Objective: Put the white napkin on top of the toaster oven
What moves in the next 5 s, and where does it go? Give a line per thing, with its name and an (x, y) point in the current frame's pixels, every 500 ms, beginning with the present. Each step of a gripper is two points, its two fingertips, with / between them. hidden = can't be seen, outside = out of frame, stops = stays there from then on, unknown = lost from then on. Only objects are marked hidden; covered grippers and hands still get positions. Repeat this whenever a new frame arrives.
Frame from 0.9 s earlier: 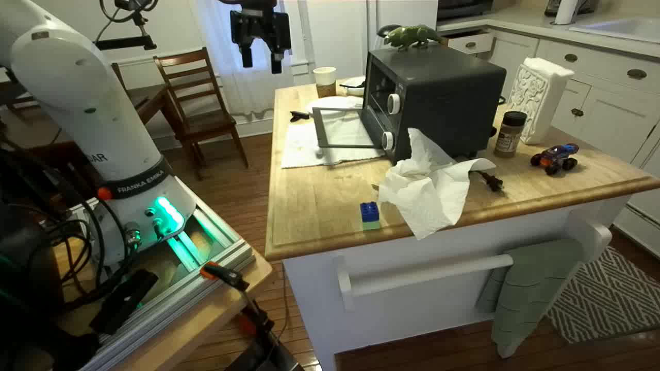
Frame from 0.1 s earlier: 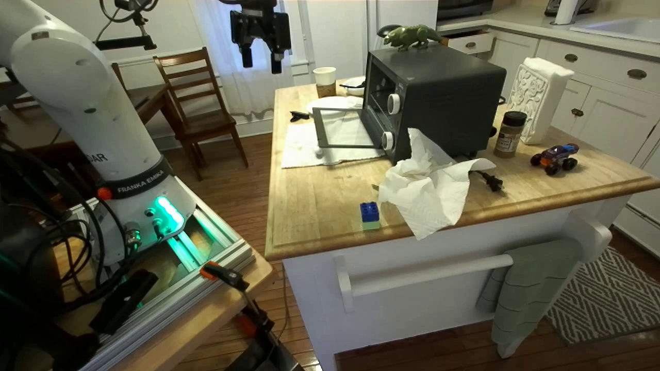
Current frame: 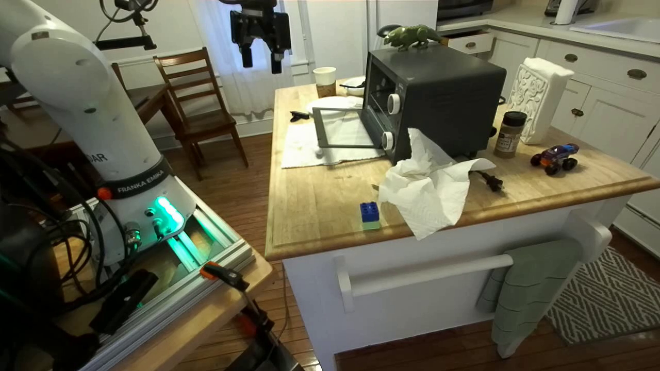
gripper: (277, 73)/(251, 68) (299, 74)/(274, 69) (337, 89)/(311, 83) (371, 115)/(338, 108) (392, 129)/(354, 121) (408, 129)/(369, 124) (432, 139)/(390, 135) (434, 145)/(402, 142) (430, 153)/(418, 152) (412, 141)/(412, 141) (410, 124)/(409, 124)

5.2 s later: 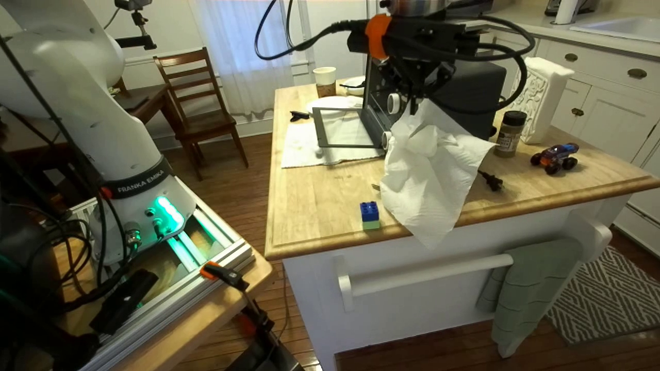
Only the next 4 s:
white napkin: (432, 167) (440, 114) (468, 63) (476, 39) (457, 39) (439, 39) (424, 42) (423, 51) (422, 51)
gripper: (411, 114)/(411, 114) (430, 54)/(429, 54) outside outside outside (383, 10)/(383, 10) (387, 8)/(384, 10) (405, 18)/(384, 29) (417, 13)/(378, 26)

